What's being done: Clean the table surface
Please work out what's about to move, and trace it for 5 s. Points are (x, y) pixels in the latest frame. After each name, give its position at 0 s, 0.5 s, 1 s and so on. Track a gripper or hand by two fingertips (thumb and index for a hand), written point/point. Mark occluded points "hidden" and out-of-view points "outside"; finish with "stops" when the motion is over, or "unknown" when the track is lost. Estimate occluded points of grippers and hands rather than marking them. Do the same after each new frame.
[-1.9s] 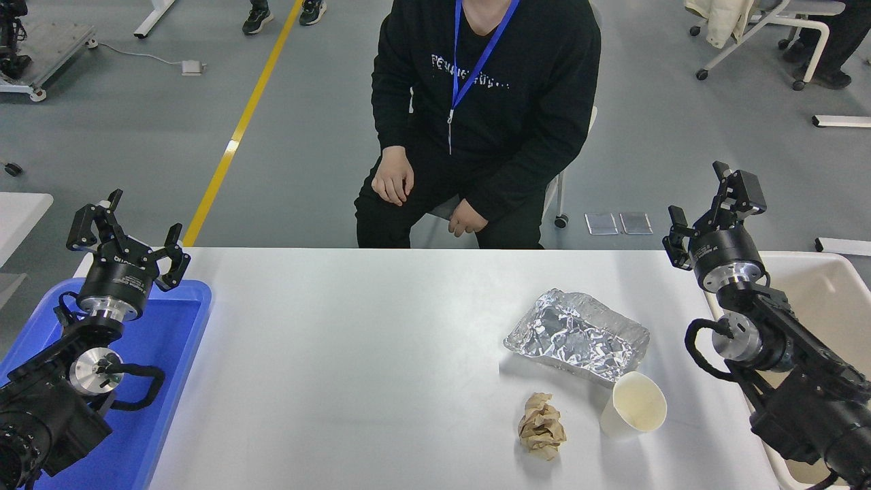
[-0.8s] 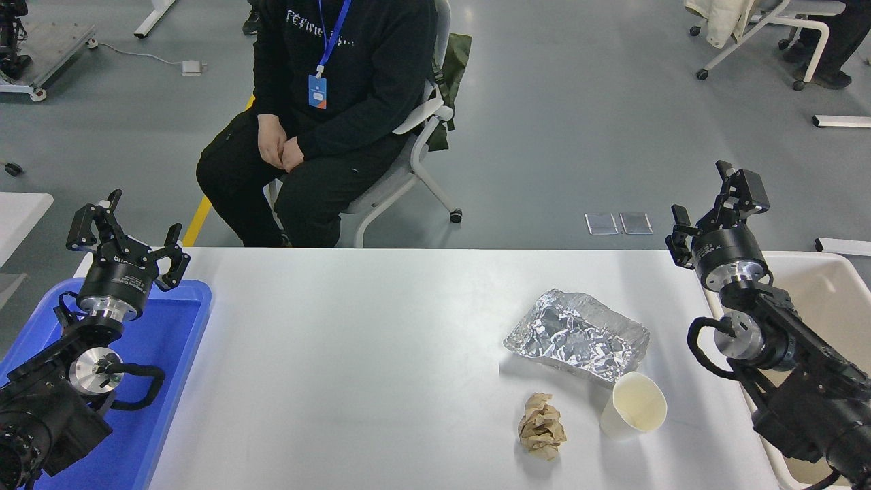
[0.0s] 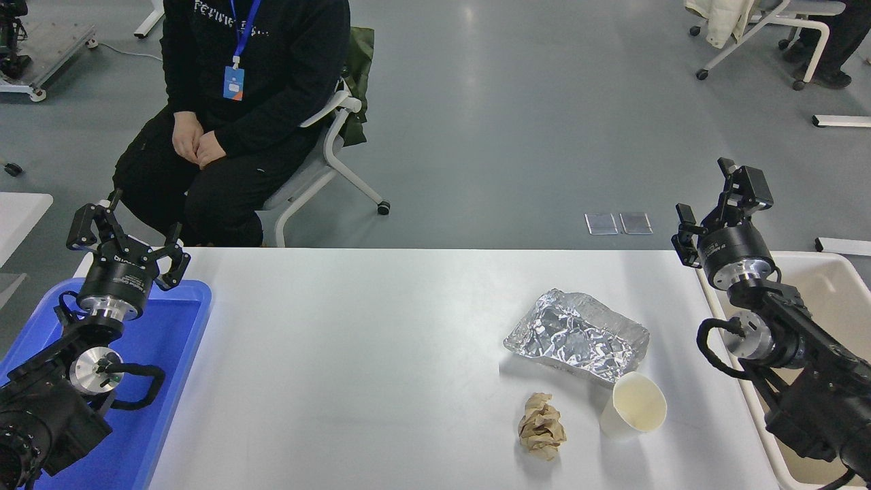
white paper cup: (633, 407) (633, 407) (633, 407) (633, 407) (633, 407) (633, 407) (633, 407) (633, 407) (635, 410) (648, 408) (683, 395)
human hand on the left: (201, 148)/(196, 162) (161, 147)/(157, 161) outside outside outside outside outside outside outside outside outside
human hand on the right: (199, 152)/(200, 166) (170, 154)/(173, 167) (160, 148)/(162, 160) (156, 145)/(157, 157) (160, 147)/(161, 159) (167, 143)/(169, 154) (160, 146)/(161, 157) (154, 153)/(156, 165) stops
robot's right gripper: (726, 156)/(686, 198) (697, 156)/(674, 201) (686, 216)/(696, 255) (714, 318)/(749, 349) (711, 390)/(753, 421) (673, 408)/(716, 441) (654, 403)/(695, 437) (634, 403)/(670, 432) (642, 420)/(642, 420) (651, 421)/(651, 421) (683, 407)/(683, 407)

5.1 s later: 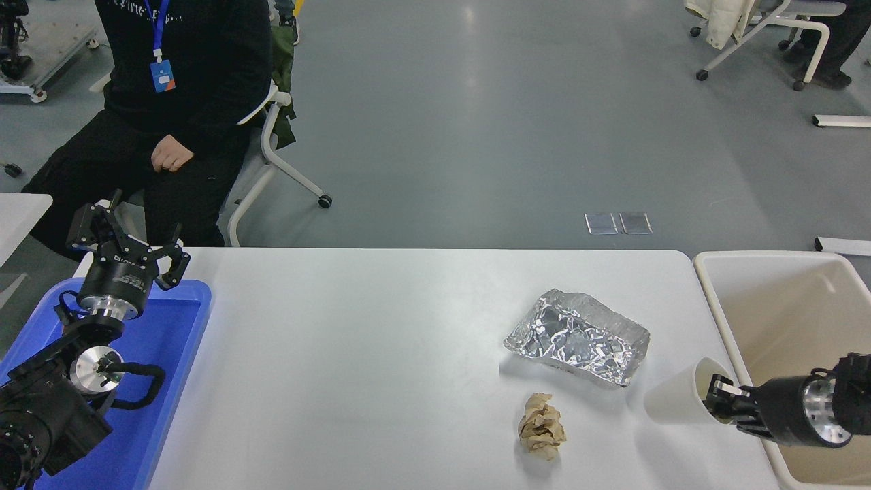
white paper cup: (689, 393) (798, 357) (849, 344) (864, 334) (862, 329) (859, 368) (830, 389) (814, 393) hidden hidden hidden
human hand on the left: outside outside outside outside outside outside outside outside (76, 75)/(74, 95) (94, 153)/(87, 168) (102, 168)/(95, 181)
robot's right gripper: (695, 405)/(695, 405) (805, 371)/(805, 371) outside outside outside outside (836, 406)/(836, 406) (800, 387)/(824, 431) (809, 371)/(832, 425) (858, 331)/(870, 388) (858, 242)/(838, 298)

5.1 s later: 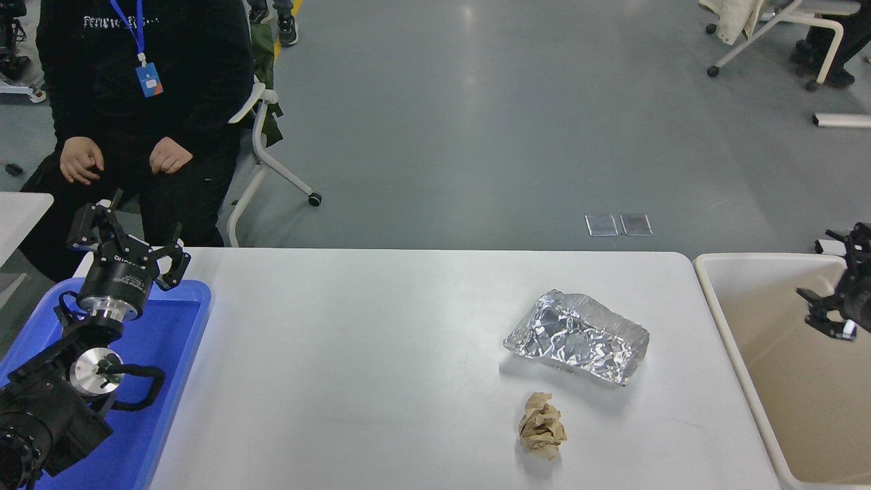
human hand on the left: (102, 166)/(97, 178) (103, 165)/(98, 177) (101, 166)/(95, 178) (102, 165)/(97, 177) (114, 184)/(106, 198) (136, 198)/(127, 212) (160, 219)/(151, 225) (167, 215)/(160, 225) (166, 209)/(165, 223) (187, 210)/(181, 223) (186, 203)/(184, 218)
human hand on the right: (151, 159)/(152, 171) (150, 157)/(152, 169) (147, 155)/(151, 169) (140, 149)/(152, 169) (143, 163)/(147, 178) (145, 170)/(141, 180) (150, 168)/(142, 178) (158, 166)/(152, 177) (158, 161)/(152, 170) (178, 166)/(174, 175) (177, 160)/(173, 170)
robot's right gripper: (835, 228)/(805, 281) (716, 205)/(668, 246) (659, 202)/(613, 239) (648, 193)/(603, 229) (649, 191)/(601, 225) (651, 202)/(608, 240) (631, 220)/(628, 267) (634, 297)/(669, 323) (618, 344)/(660, 364) (613, 355)/(657, 372) (619, 363)/(619, 363)

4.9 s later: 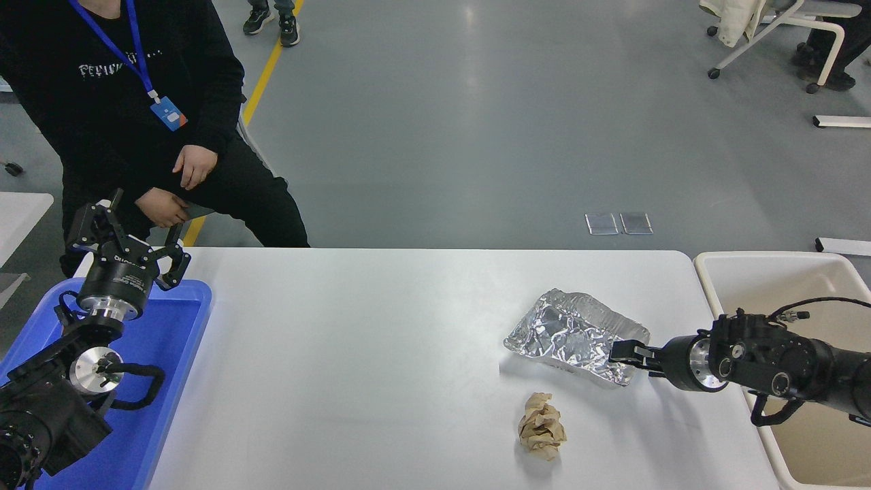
aluminum foil tray: (577, 336) (573, 343) (576, 351) (588, 336) (642, 304) (731, 273) (779, 250) (811, 237) (821, 259) (821, 326) (821, 338)
human hand on the left: (186, 204)/(184, 219) (184, 197)/(185, 211) (182, 191)/(185, 204) (185, 192)/(188, 206) (180, 196)/(181, 208) (172, 195)/(174, 207) (168, 205)/(170, 216) (163, 203)/(166, 213) (159, 194)/(162, 205) (161, 191)/(164, 203) (156, 185)/(160, 198)
human hand on the right: (177, 162)/(173, 171) (177, 150)/(173, 161) (172, 139)/(170, 150) (169, 136)/(166, 148) (167, 148)/(166, 161) (161, 146)/(159, 158) (155, 154)/(155, 169) (146, 157)/(148, 173) (142, 158)/(146, 174) (146, 156)/(150, 171) (149, 155)/(153, 171)
robot's right gripper: (617, 361)/(628, 365) (615, 362)/(615, 362) (617, 357)/(617, 357) (633, 347)/(633, 347) (690, 317)/(690, 317) (783, 285)/(783, 285) (831, 277)/(831, 277) outside outside (865, 377)/(865, 377) (870, 387)/(870, 387)

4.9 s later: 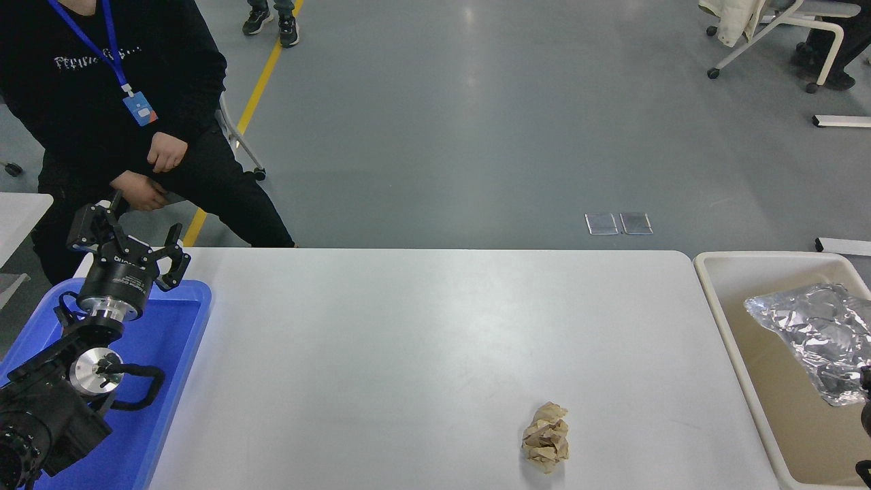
human hand on the left: (162, 191)/(165, 203) (133, 162)/(139, 178) outside outside outside (125, 152)/(121, 161) (134, 152)/(130, 159) (136, 150)/(134, 158) (130, 151)/(133, 159) stops
human hand on the right: (150, 155)/(154, 171) (147, 154)/(151, 169) (148, 155)/(152, 170) (147, 157)/(152, 172) (146, 158)/(151, 173) (139, 150)/(140, 162) (140, 150)/(145, 156) stops
robot's right gripper: (870, 386)/(870, 386) (863, 362)/outside outside (866, 273)/(840, 323) (773, 212)/(726, 253) (658, 196)/(622, 235) (605, 193)/(573, 232) (596, 205)/(566, 244) (622, 214)/(580, 247) (622, 211)/(595, 252) (590, 302)/(613, 332)

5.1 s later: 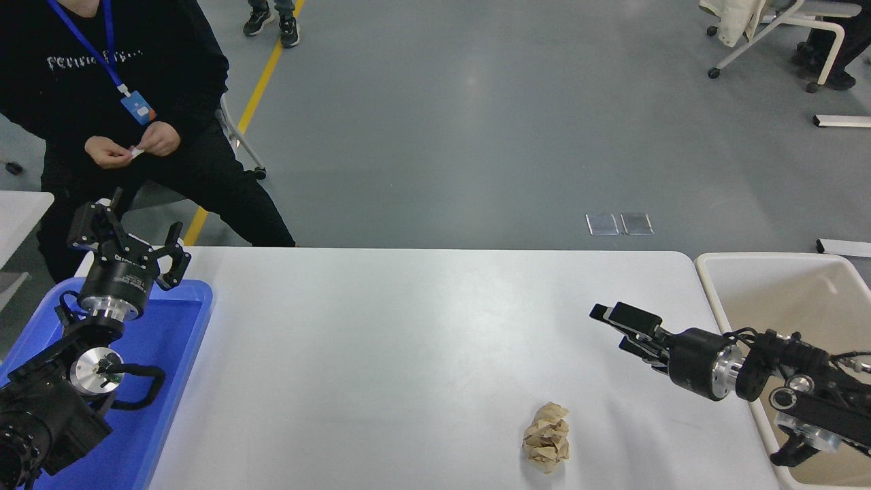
crumpled brown paper: (547, 437) (547, 437) (542, 433) (540, 431) (535, 434) (527, 428) (526, 425) (551, 403) (672, 333) (767, 305) (818, 296)
human hand on the left: (129, 151)/(131, 158) (105, 156)/(109, 163) outside outside outside outside outside outside outside outside outside
human hand on the right: (137, 144)/(144, 151) (133, 139)/(144, 146) (140, 149)/(150, 154) (143, 155)/(152, 158) (144, 155)/(152, 158) (144, 157)/(152, 159) (144, 157)/(152, 159) (144, 157)/(152, 159) (141, 166)/(144, 176) (124, 200)/(127, 212) outside
robot's right gripper: (591, 326)/(620, 352) (585, 414)/(630, 436) (544, 426)/(589, 450) (524, 407)/(568, 433) (502, 414)/(546, 441) (498, 426)/(513, 434) (512, 431)/(512, 431) (543, 401)/(543, 401) (664, 324)/(664, 324) (759, 306)/(759, 306) (813, 288)/(813, 288)

